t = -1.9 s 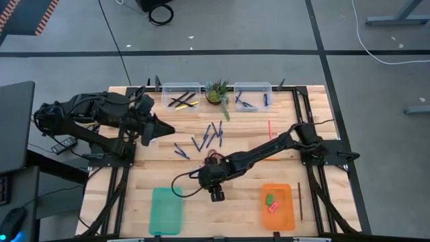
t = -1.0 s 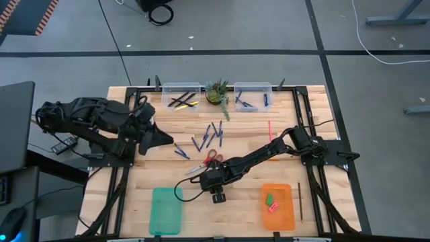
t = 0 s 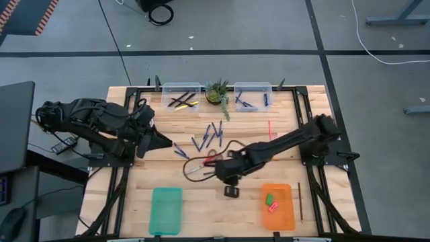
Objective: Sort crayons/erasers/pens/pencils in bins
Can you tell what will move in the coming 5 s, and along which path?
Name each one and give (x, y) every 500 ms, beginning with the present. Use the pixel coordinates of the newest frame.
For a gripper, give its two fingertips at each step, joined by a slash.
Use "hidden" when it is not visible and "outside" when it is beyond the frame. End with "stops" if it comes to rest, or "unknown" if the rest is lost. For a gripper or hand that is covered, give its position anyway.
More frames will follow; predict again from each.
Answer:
robot's left gripper: (172, 142)/(173, 144) (173, 141)/(173, 143) (175, 139)/(176, 142) (190, 149)/(192, 152) (199, 146)/(203, 149) (208, 153)/(211, 157) (212, 148)/(214, 156) (212, 143)/(217, 150) (216, 145)/(222, 150) (215, 148)/(221, 154) (214, 150)/(219, 156)
robot's right gripper: (225, 182)/(225, 179) (260, 200)/(262, 196) (279, 205)/(281, 202) (283, 207)/(288, 201) (285, 196)/(290, 190) (277, 168)/(282, 162) (274, 157)/(279, 152) (276, 144)/(281, 140) (279, 138)/(283, 132) (278, 143)/(281, 136) (277, 145)/(280, 138)

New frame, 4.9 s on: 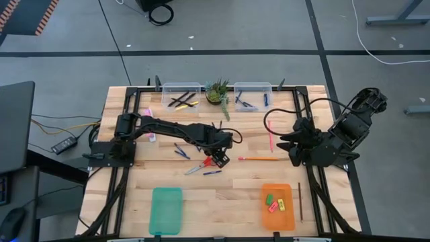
red-handled scissors: (208, 162) (208, 162) (208, 162) (207, 163) (206, 164) (204, 161) (206, 151) (194, 174) hidden hidden hidden
robot's left gripper: (214, 150)/(219, 157) (212, 152)/(217, 158) (209, 151)/(216, 159) (211, 154)/(218, 162) (213, 155)/(218, 161) (214, 154)/(216, 156) (215, 144)/(217, 147) (205, 163)/(208, 166) (189, 185)/(192, 186) (174, 195)/(177, 197) (175, 189)/(179, 191)
robot's right gripper: (277, 145)/(280, 138) (277, 145)/(280, 138) (277, 145)/(280, 138) (278, 146)/(281, 139) (276, 140)/(280, 133) (275, 132)/(279, 125) (274, 127)/(278, 120) (274, 130)/(278, 123) (274, 131)/(278, 124) (274, 131)/(278, 124) (275, 136)/(279, 129)

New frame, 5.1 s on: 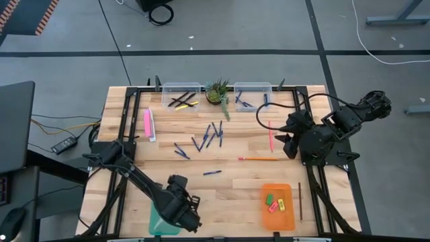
robot's left gripper: (175, 191)/(179, 192) (171, 192)/(176, 193) (169, 197)/(176, 199) (178, 175)/(185, 178) (190, 137)/(192, 145) (182, 130)/(182, 137) (175, 142)/(173, 149) (179, 142)/(175, 149) (180, 144)/(176, 149) (180, 145)/(177, 149) (180, 147)/(179, 147)
robot's right gripper: (275, 137)/(279, 130) (276, 139)/(279, 132) (276, 139)/(279, 132) (276, 139)/(279, 132) (275, 139)/(279, 132) (274, 133)/(279, 127) (271, 121)/(277, 118) (265, 130)/(271, 127) stops

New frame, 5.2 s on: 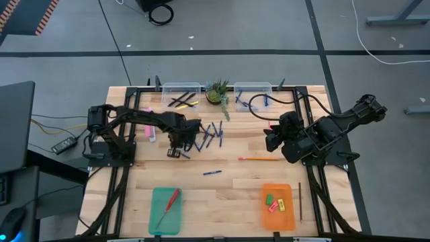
robot's left gripper: (180, 143)/(179, 145) (181, 109)/(181, 110) (175, 96)/(176, 98) (182, 97)/(182, 98) (185, 102)/(186, 104) (183, 103)/(184, 105) (183, 106)/(184, 108) (185, 99)/(186, 101) (187, 83)/(187, 83) (178, 93)/(179, 93) (171, 102)/(171, 103)
robot's right gripper: (264, 130)/(270, 127) (264, 130)/(270, 127) (264, 128)/(271, 124) (264, 127)/(271, 124) (263, 124)/(270, 121) (262, 122)/(269, 120) (262, 122)/(269, 120) (262, 124)/(269, 121) (240, 116)/(244, 112) (209, 122)/(211, 114) (212, 142)/(212, 135)

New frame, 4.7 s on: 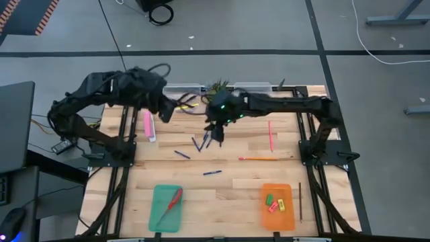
blue crayon: (221, 138) hidden (221, 138) (222, 138) (223, 138) (232, 126) (242, 109) (249, 103) hidden hidden hidden
robot's left gripper: (176, 104)/(176, 104) (164, 98)/(165, 99) (161, 84)/(162, 85) (160, 79)/(161, 80) (161, 82)/(162, 82) stops
robot's right gripper: (204, 130)/(205, 123) (219, 138)/(222, 133) (219, 141)/(225, 139) (218, 138)/(224, 137) (221, 139)/(225, 138) (225, 139)/(226, 138) (233, 115)/(234, 115) (252, 91)/(253, 90) (223, 109)/(228, 108) (216, 130)/(222, 129) (216, 130)/(221, 129)

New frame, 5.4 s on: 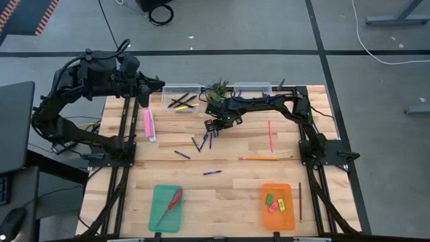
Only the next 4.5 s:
blue crayon: (218, 128) (219, 128) (219, 128) (220, 128) (225, 128) (230, 128) (235, 127) stops
robot's right gripper: (218, 129)/(221, 128) (216, 130)/(220, 129) (215, 128)/(218, 127) (220, 129)/(224, 128) (225, 131)/(228, 130) (231, 130)/(231, 130) (236, 120)/(236, 120) (236, 127)/(238, 123) (236, 129)/(238, 126) (237, 128)/(238, 127)

